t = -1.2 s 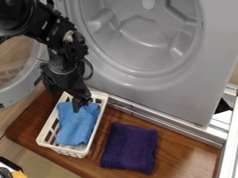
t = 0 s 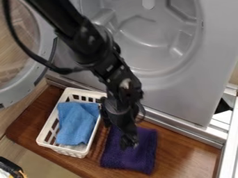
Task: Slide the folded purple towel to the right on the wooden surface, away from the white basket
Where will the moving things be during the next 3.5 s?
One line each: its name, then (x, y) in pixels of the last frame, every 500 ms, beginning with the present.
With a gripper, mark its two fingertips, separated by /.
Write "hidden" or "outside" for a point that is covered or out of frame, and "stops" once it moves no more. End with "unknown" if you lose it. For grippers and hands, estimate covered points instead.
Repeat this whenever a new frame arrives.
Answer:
folded purple towel: (130, 148) (130, 148) (129, 149) (153, 146) (164, 146) (167, 147) (166, 149) (165, 149)
black robot gripper: (123, 149)/(107, 126) (126, 160)/(110, 138) (129, 171)/(113, 149) (156, 169)/(140, 148) (167, 169)/(150, 148) (170, 171)/(154, 149) (167, 161)/(151, 139) (165, 150)/(150, 127)

